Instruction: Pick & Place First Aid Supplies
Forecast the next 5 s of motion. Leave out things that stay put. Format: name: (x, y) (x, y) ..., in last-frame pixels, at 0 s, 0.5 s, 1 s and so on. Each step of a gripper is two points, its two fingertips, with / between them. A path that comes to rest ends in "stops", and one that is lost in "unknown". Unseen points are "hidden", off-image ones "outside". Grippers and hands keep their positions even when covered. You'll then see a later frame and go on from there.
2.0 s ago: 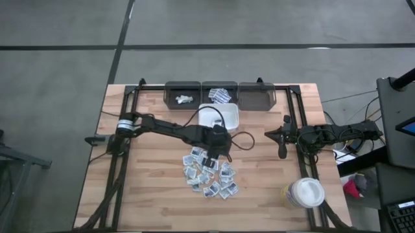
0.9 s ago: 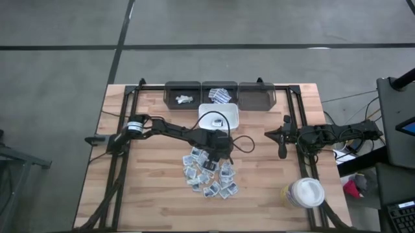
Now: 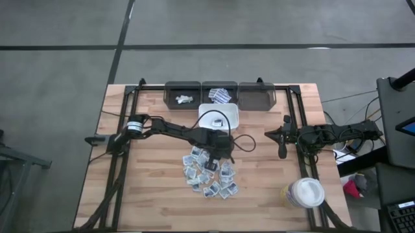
robot's left gripper: (223, 155)/(223, 155) (225, 150)/(225, 150) (231, 119)/(231, 119) (225, 111)/(225, 111) (221, 119)/(221, 119) (221, 122)/(221, 122) (224, 116)/(225, 120) (223, 136)/(223, 142) (216, 143)/(216, 149) (219, 144)/(223, 147) (215, 147)/(220, 150)

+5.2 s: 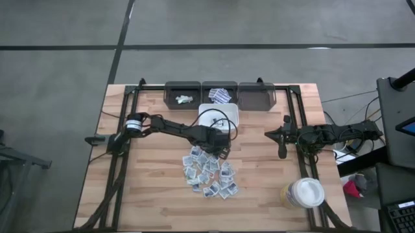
robot's left gripper: (214, 148)/(219, 150) (219, 150)/(219, 150) (229, 162)/(229, 162) (238, 124)/(238, 124) (225, 109)/(225, 109) (221, 117)/(221, 117) (218, 122)/(218, 122) (219, 121)/(221, 122) (229, 132)/(231, 136) (219, 155)/(220, 159) (214, 154)/(216, 157)

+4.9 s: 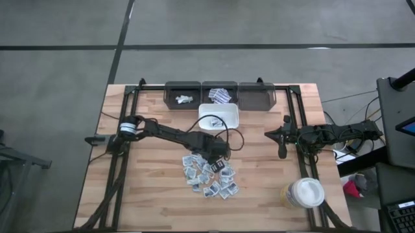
robot's left gripper: (215, 154)/(217, 158) (215, 153)/(217, 156) (213, 154)/(215, 157) (218, 153)/(218, 153) (239, 149)/(239, 149) (235, 119)/(235, 119) (222, 114)/(222, 114) (214, 117)/(214, 117) (213, 120)/(213, 120) (213, 120)/(215, 121) (227, 136)/(229, 139)

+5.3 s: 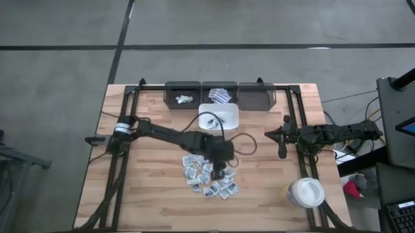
robot's left gripper: (227, 159)/(228, 164) (226, 163)/(226, 168) (224, 164)/(225, 168) (224, 163)/(226, 166) (223, 164)/(225, 167) (225, 166)/(225, 167) (229, 164)/(229, 164) (227, 164)/(227, 164) (231, 171)/(233, 175) (232, 173)/(235, 177) (231, 175)/(233, 177)

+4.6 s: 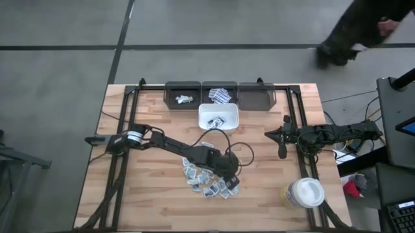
robot's left gripper: (232, 172)/(235, 176) (231, 175)/(232, 177) (239, 174)/(239, 174) (251, 156)/(251, 156) (228, 130)/(228, 130) (222, 124)/(222, 124) (220, 118)/(220, 118) (221, 119)/(221, 119) (215, 117)/(217, 122) (208, 150)/(209, 156) (201, 179)/(201, 186)

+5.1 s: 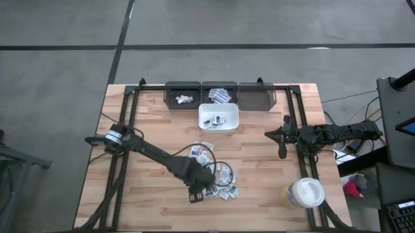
robot's left gripper: (199, 181)/(200, 188) (198, 179)/(200, 185) (198, 180)/(200, 186) (199, 182)/(200, 187) (201, 186)/(201, 186) (200, 186)/(201, 188) (200, 187)/(201, 190) stops

